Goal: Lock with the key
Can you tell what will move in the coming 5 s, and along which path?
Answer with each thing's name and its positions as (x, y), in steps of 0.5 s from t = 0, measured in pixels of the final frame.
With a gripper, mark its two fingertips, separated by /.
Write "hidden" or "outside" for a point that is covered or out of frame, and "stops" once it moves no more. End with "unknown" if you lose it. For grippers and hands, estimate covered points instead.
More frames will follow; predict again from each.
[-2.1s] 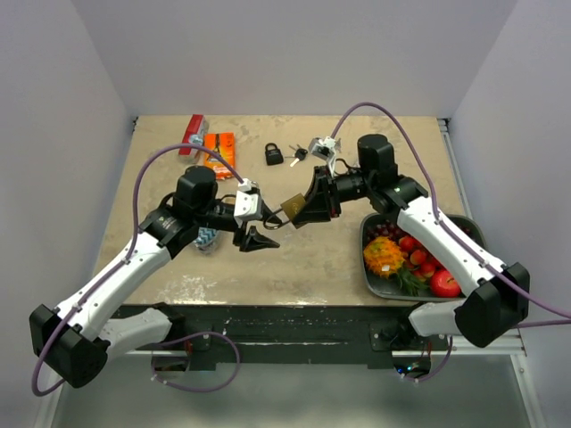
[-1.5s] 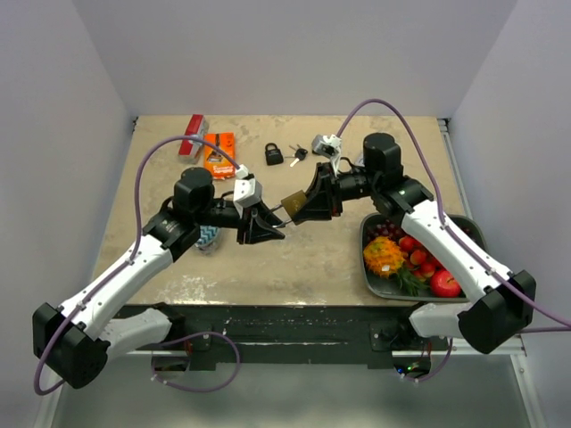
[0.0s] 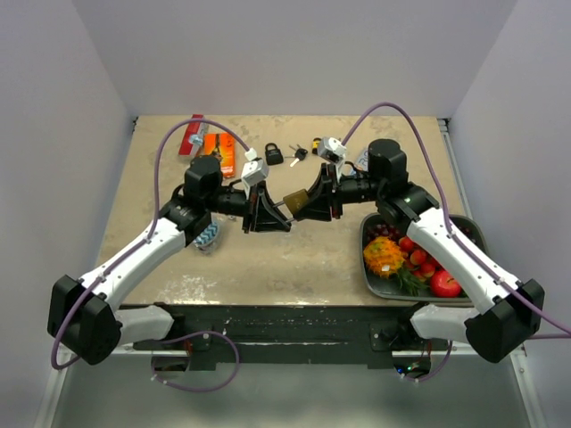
wide brass padlock: (292, 204) (290, 199) (282, 211) (280, 219) (280, 222) (279, 222) (269, 219) (260, 213) (259, 210) (258, 208) (260, 213)
single silver key: hidden hidden (303, 204) (303, 212) (304, 217) (306, 217) (313, 202) (320, 185) stops
robot's left gripper: (293, 225)/(293, 226) (295, 221)/(295, 223) (281, 228)/(281, 230) (277, 234)/(277, 236) (276, 237)/(276, 239) (276, 238)/(276, 240) (262, 236)/(262, 237) (255, 223)/(255, 224) (253, 223)/(254, 224) (254, 223)/(254, 225) (254, 231)/(255, 232)
robot's right gripper: (290, 217)/(290, 212) (287, 213)/(287, 208) (297, 223)/(296, 210) (305, 225)/(304, 212) (303, 222)/(303, 210) (301, 218)/(301, 217) (320, 196)/(320, 196) (322, 183)/(323, 183) (320, 187)/(320, 187) (313, 179)/(321, 180) (294, 169)/(314, 156)

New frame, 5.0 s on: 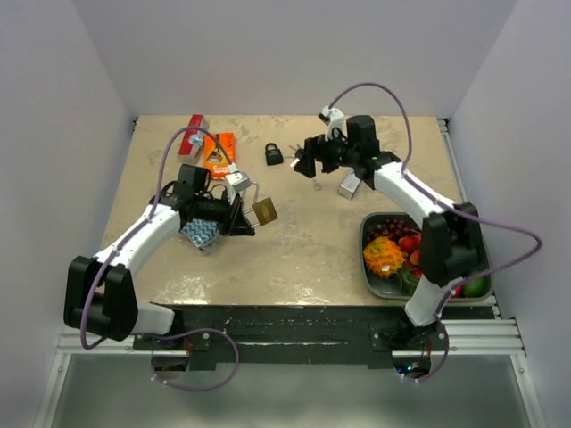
wide brass padlock: (260, 213) (266, 220) (270, 227) hidden hidden hidden (301, 189) (298, 187) (301, 180) stops
robot's left gripper: (254, 231)/(255, 232) (259, 240)/(259, 241) (264, 247)/(265, 248) (265, 248)/(265, 249) (264, 245)/(267, 251) (210, 181)/(228, 190) (197, 177)/(221, 182) (197, 181)/(221, 186) (199, 187)/(222, 192) (201, 191)/(224, 195) (190, 167)/(216, 173)
robot's right gripper: (295, 169)/(315, 159) (301, 224)/(300, 189) (284, 249)/(274, 215) (277, 241)/(270, 216) (278, 242)/(272, 218) (286, 219)/(297, 200) (289, 192)/(309, 189) (289, 189)/(309, 189) (292, 182)/(311, 182) (289, 180)/(311, 181) (279, 145)/(308, 143)

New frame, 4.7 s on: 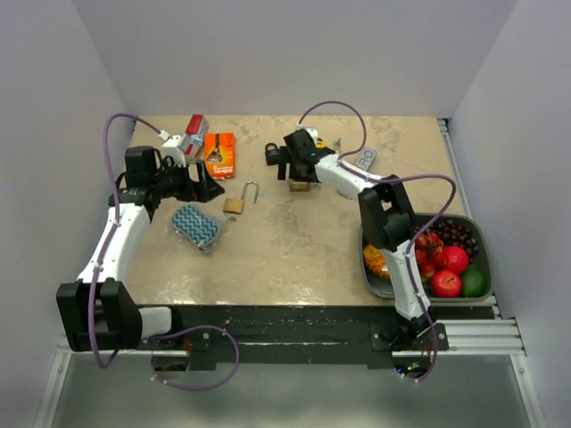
long-shackle brass padlock: (240, 199) (240, 199) (240, 199) (240, 199) (241, 198) (251, 196) (262, 186) (265, 177) (264, 172) (263, 169) (262, 167)
small silver keys on ring: (231, 218) (231, 218) (231, 218) (231, 218) (231, 217) (243, 214) (258, 204) (266, 196) hidden hidden hidden
robot's left gripper: (200, 187)/(223, 190) (183, 154)/(209, 168) (217, 190)/(243, 198) (217, 206)/(244, 210) (225, 207)/(246, 209) (237, 204)/(254, 204) (253, 190)/(268, 184) (259, 191)/(271, 180) (260, 183)/(270, 170) (261, 181)/(270, 167) (260, 179)/(268, 164)
robot's right gripper: (285, 176)/(311, 177) (287, 123)/(319, 112) (313, 167)/(342, 149) (318, 181)/(347, 164) (321, 185)/(350, 171) (309, 205)/(334, 191) (296, 196)/(323, 187) (281, 187)/(306, 188) (260, 183)/(283, 181) (260, 178)/(274, 176) (260, 174)/(264, 174)

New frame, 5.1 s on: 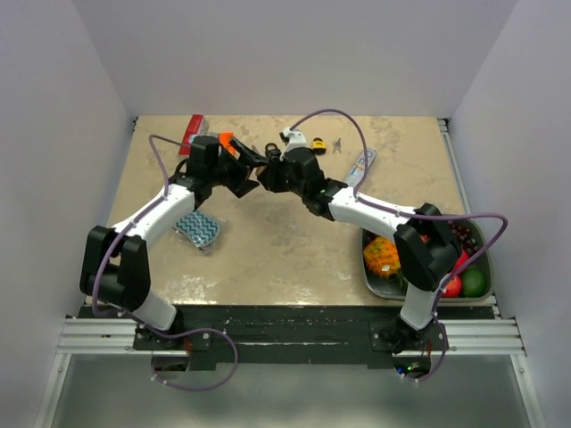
long-shackle brass padlock: (261, 167) (284, 168) (276, 191) (274, 202) (278, 203) (280, 201) (280, 203) (282, 202) (281, 214) (280, 215) (263, 210)
small silver keys on ring: hidden hidden (299, 212) (302, 215) (305, 215) hidden (307, 214) hidden hidden hidden (284, 219)
robot's left gripper: (258, 183)/(269, 162) (227, 171)/(244, 158) (238, 174)/(244, 204) (254, 191)/(257, 214) (258, 204)/(259, 209) (263, 205)/(263, 207) (266, 208)/(267, 210) (273, 209)/(274, 211) (273, 215)/(274, 217) (267, 215)/(267, 218) (251, 203)/(252, 205)
robot's right gripper: (261, 176)/(265, 175) (284, 181)/(288, 180) (282, 205)/(283, 202) (286, 212)/(287, 208) (290, 214)/(289, 209) (292, 208)/(292, 202) (289, 210)/(289, 205) (288, 212)/(288, 206) (290, 222)/(290, 216) (291, 224)/(290, 217) (300, 225)/(299, 206)

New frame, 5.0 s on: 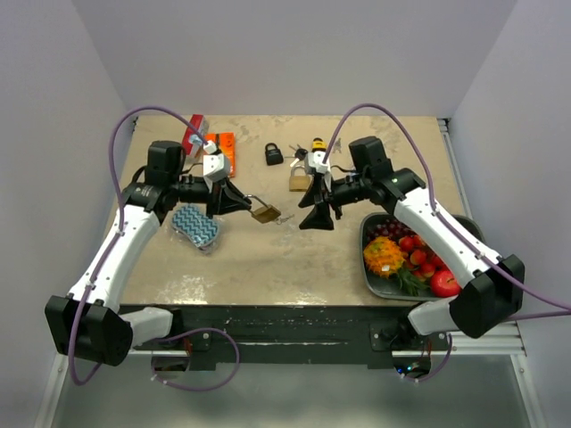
long-shackle brass padlock: (262, 210) (265, 204) (266, 202) (264, 203) (255, 193) (249, 192) (244, 196) (243, 198) (246, 201) (251, 203) (257, 203)
small silver keys on ring: (284, 219) (278, 220) (285, 220) (285, 218) (277, 208) (273, 198) (269, 188) (271, 184) stops
robot's left gripper: (251, 202)/(251, 205) (253, 196)/(253, 198) (253, 194)/(254, 196) (251, 191)/(251, 193) (244, 180)/(245, 181) (234, 186)/(236, 188) (232, 189)/(234, 190) (233, 193)/(234, 194) (235, 195)/(236, 196) (242, 192)/(243, 193) (247, 193)/(247, 195)
robot's right gripper: (300, 226)/(299, 207) (287, 222)/(289, 207) (279, 216)/(279, 214) (284, 222)/(284, 222) (283, 218)/(283, 218) (270, 203)/(271, 202) (267, 189)/(268, 189) (275, 181)/(275, 181) (268, 181)/(280, 176) (273, 187)/(281, 166) (270, 222)/(272, 198)

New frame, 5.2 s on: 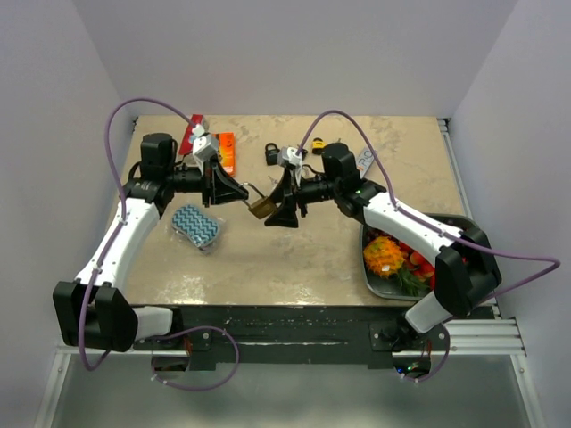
long-shackle brass padlock: (259, 203) (260, 195) (268, 177) (264, 175) (261, 174) (260, 173) (259, 176) (254, 183) (252, 188) (254, 184) (254, 182)
robot's left gripper: (248, 192)/(248, 194) (246, 181)/(249, 189) (222, 157)/(240, 155) (243, 168)/(262, 162) (250, 173)/(267, 168) (252, 172)/(267, 168) (252, 172)/(266, 168) (246, 180)/(261, 179) (245, 185)/(259, 185) (249, 183)/(262, 184) (247, 180)/(262, 181)
robot's right gripper: (265, 222)/(266, 203) (262, 211)/(263, 209) (271, 188)/(274, 187) (264, 187)/(266, 187) (261, 184)/(264, 183) (259, 186)/(262, 185) (255, 187)/(266, 185) (282, 174)/(305, 167) (309, 183)/(333, 175) (309, 186)/(332, 179) (306, 186)/(329, 179)

